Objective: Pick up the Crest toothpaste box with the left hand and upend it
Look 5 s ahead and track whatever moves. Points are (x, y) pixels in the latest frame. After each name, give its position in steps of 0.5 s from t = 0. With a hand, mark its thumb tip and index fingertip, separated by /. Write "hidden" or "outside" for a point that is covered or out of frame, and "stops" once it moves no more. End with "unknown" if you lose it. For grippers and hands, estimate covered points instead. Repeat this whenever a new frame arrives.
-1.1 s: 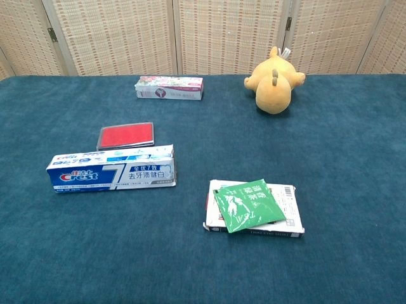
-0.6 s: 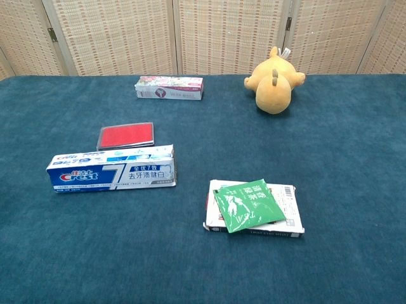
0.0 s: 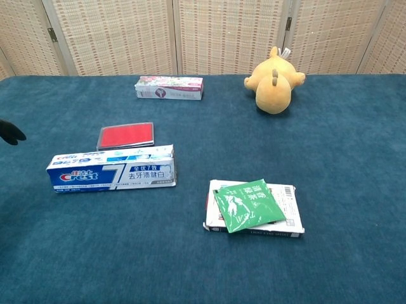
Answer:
blue and white Crest toothpaste box: (112, 168) (112, 168) (112, 168) (112, 168) (112, 167) (113, 161) (119, 151) (110, 131) (80, 105) (39, 43) (17, 37)
blue and white toothpaste tube: hidden hidden hidden hidden hidden hidden hidden hidden (119, 141) (115, 140) (98, 148)
five-fingered robot hand: (0, 193)/(25, 139) (36, 193)/(63, 149) (53, 178)/(75, 142) (58, 179)/(78, 147) (62, 177)/(76, 150) (62, 165)/(71, 142) (69, 146)/(81, 122) (64, 113)/(85, 90) (42, 77)/(71, 53) (20, 33)/(56, 9) outside

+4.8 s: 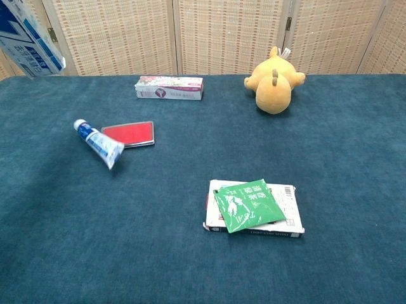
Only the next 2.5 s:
blue and white Crest toothpaste box: (1, 6) (40, 82) (53, 139) (62, 136) (74, 134) (82, 131)
blue and white toothpaste tube: (101, 144) (94, 155) stops
five-fingered robot hand: outside (0, 46)/(28, 13) (20, 133)/(69, 90) (1, 104)/(51, 45) (0, 105)/(7, 44) outside

